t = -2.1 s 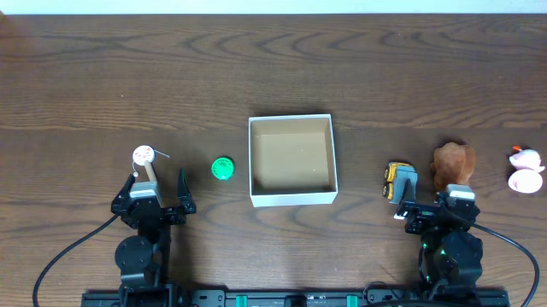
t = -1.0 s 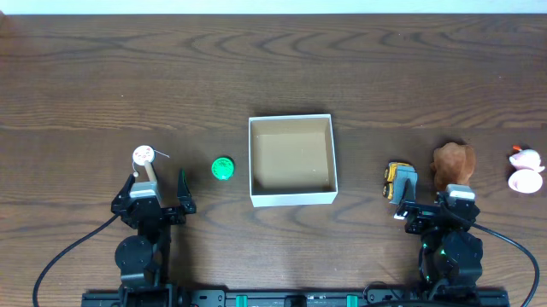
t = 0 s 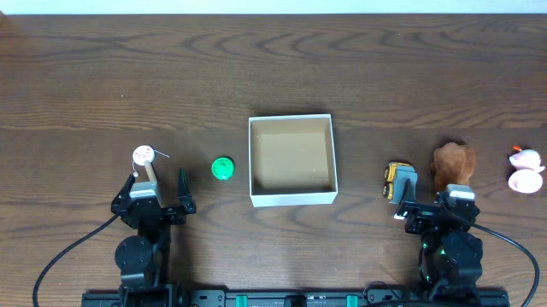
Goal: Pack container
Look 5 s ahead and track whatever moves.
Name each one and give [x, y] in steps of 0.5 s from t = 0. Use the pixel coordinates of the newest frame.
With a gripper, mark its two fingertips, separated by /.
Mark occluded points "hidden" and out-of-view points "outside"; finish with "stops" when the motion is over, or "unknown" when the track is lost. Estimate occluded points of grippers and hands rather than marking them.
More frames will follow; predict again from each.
robot's left gripper: [137, 172]/[184, 170] [137, 172]/[184, 170] [138, 172]/[184, 170] [147, 177]/[190, 172] [148, 183]/[191, 171] [150, 188]/[193, 176] stops
robot's right gripper: [409, 181]/[454, 188] [409, 181]/[454, 188] [404, 179]/[447, 185] [407, 159]/[454, 165] [403, 155]/[453, 159] [411, 151]/[460, 162] [404, 156]/[451, 165] [386, 178]/[428, 186] [387, 179]/[419, 186] [393, 177]/[412, 182] [393, 170]/[412, 174]

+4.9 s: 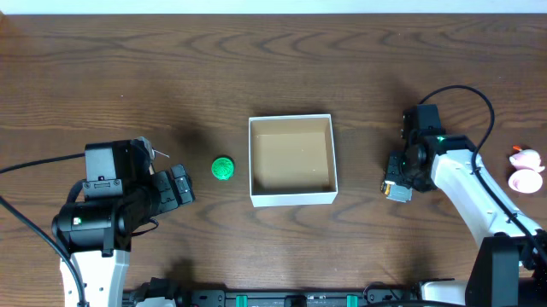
yellow and grey toy truck: [398, 181] [370, 171] [341, 160] [313, 150] [312, 159] stops
brown plush animal: hidden hidden hidden [453, 169] [453, 169] [453, 169] [453, 169] [452, 169] [447, 167] [431, 141] [338, 113]
robot's right gripper: [393, 175]/[411, 180] [353, 110]/[375, 108] [292, 146]/[314, 144] [306, 146]/[326, 147] [299, 142]/[331, 141] [311, 115]/[355, 114] [455, 121]/[501, 144] [446, 147]/[487, 165] [445, 163]/[460, 169] [442, 140]/[447, 142] [335, 113]/[341, 112]

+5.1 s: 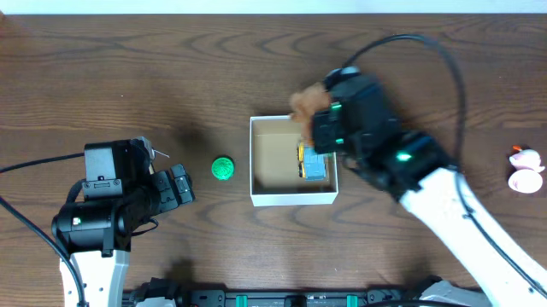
brown plush animal: [313, 112] [285, 145] [282, 147] [282, 150] stops
toy duck with pink hat: [526, 170] [526, 170] [526, 170] [526, 170] [526, 170] [526, 170] [526, 170] [524, 169] [511, 142] [488, 76] [309, 121]
robot's right gripper: [315, 118]/[321, 118] [285, 142]/[291, 141] [272, 142]/[297, 140] [269, 143]/[299, 141] [273, 140]/[305, 135] [488, 80]/[531, 114] [526, 147]/outside [504, 164]/[534, 192] [516, 176]/[516, 176] [482, 103]/[483, 104] [330, 125]/[331, 124]

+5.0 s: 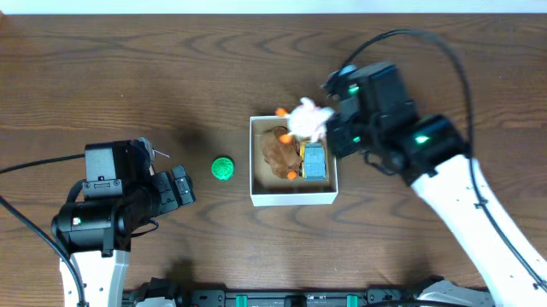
toy duck with pink hat: [309, 121] [301, 149] [293, 176] stops
robot's left gripper: [150, 189]/[194, 177] [150, 189]/[194, 177] [150, 189]/[194, 177] [150, 189]/[194, 177] [150, 189]/[194, 177] [157, 172]/[190, 166] [188, 140]/[226, 143] [195, 154]/[231, 156] [206, 159]/[243, 164] [206, 164]/[243, 169] [207, 167]/[244, 172]
robot's right gripper: [330, 125]/[331, 124] [296, 171]/[303, 165] [289, 179]/[311, 159] [286, 166]/[308, 148] [301, 151]/[301, 151] [413, 96]/[429, 100] [448, 120]/[479, 136] [445, 121]/[476, 136] [444, 123]/[476, 138] stops

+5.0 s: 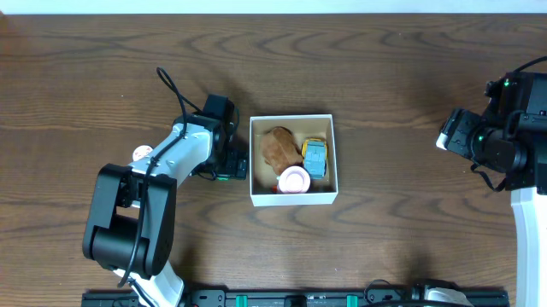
round green toy: [222, 168] [221, 164] [220, 160] [219, 157] hidden hidden hidden [262, 174] stops
robot's left gripper: [207, 167]/[244, 172] [215, 168]/[238, 171] [217, 168]/[235, 170] [217, 134]/[237, 137] [262, 148]/[281, 158] [255, 160]/[281, 173] [250, 159]/[279, 173] [97, 141]/[150, 129] [95, 146]/[139, 134] [128, 166]/[165, 154] [136, 175]/[171, 163]

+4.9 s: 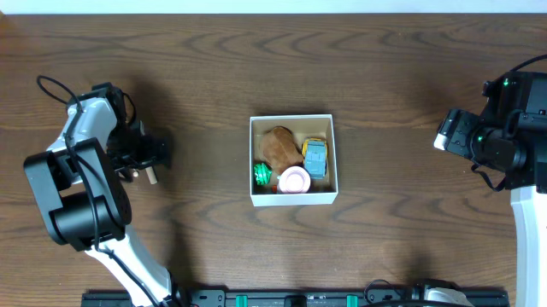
small white rattle drum with wooden handle: [145, 162] [145, 162] [145, 162] [145, 162] [145, 162] [145, 163] [153, 157] [212, 124] [257, 147] [272, 162] [271, 165]
robot's left gripper: [135, 174]/[171, 162] [143, 173]/[165, 166] [146, 172]/[161, 167] [147, 172]/[161, 167] [149, 173]/[159, 169] [153, 173]/[156, 172] [159, 168]/[162, 168] [243, 131]/[246, 132] [278, 159]/[281, 160] [264, 163]/[289, 168] [241, 127]/[278, 137]
robot's right gripper: [440, 127]/[478, 142] [440, 127]/[478, 142] [440, 127]/[478, 142] [440, 127]/[478, 143] [440, 127]/[478, 142] [440, 127]/[478, 143] [440, 127]/[478, 142] [440, 125]/[478, 140] [440, 127]/[478, 142] [440, 127]/[478, 142] [421, 109]/[471, 120]

